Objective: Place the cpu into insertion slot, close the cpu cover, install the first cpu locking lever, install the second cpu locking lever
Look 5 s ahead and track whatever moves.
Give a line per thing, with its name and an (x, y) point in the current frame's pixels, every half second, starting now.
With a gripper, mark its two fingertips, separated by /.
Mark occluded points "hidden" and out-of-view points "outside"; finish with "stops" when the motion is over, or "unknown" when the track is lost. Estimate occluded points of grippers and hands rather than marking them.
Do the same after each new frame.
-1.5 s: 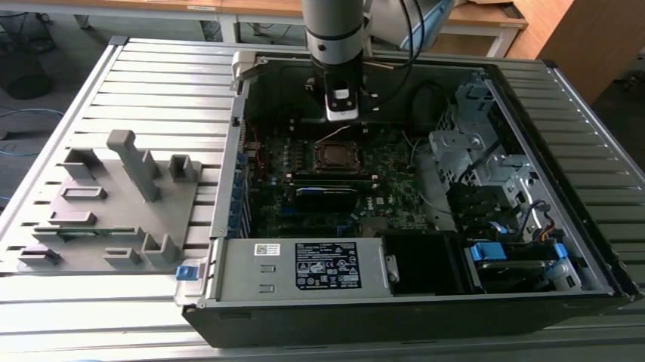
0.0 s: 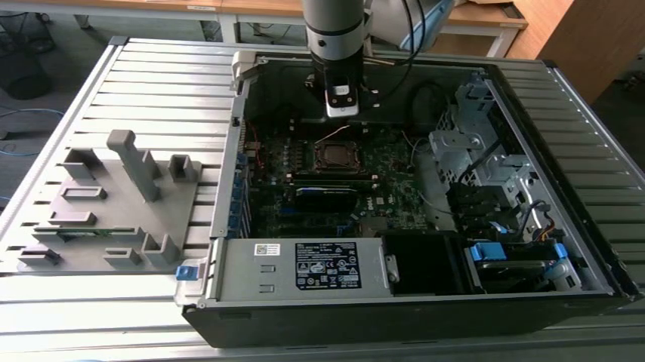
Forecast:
gripper: (345, 122)/(345, 122) (346, 125)/(346, 125) (346, 128)/(346, 128) (346, 129)/(346, 129) (346, 129)/(346, 129) (346, 132)/(346, 132) stops

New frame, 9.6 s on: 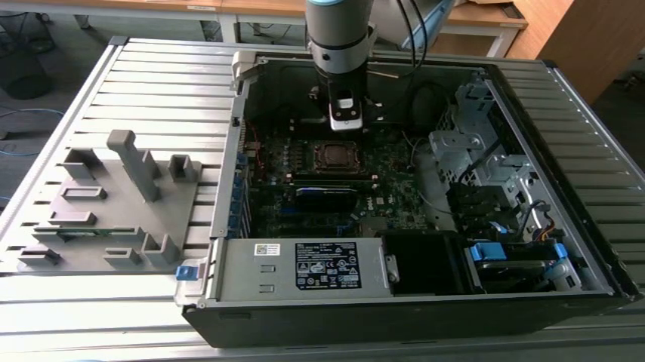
gripper: (349, 133)/(349, 133) (350, 130)/(350, 130) (350, 130)/(350, 130) (350, 134)/(350, 134) (350, 141)/(350, 141) (350, 143)/(349, 143) (346, 144)/(346, 144) stops

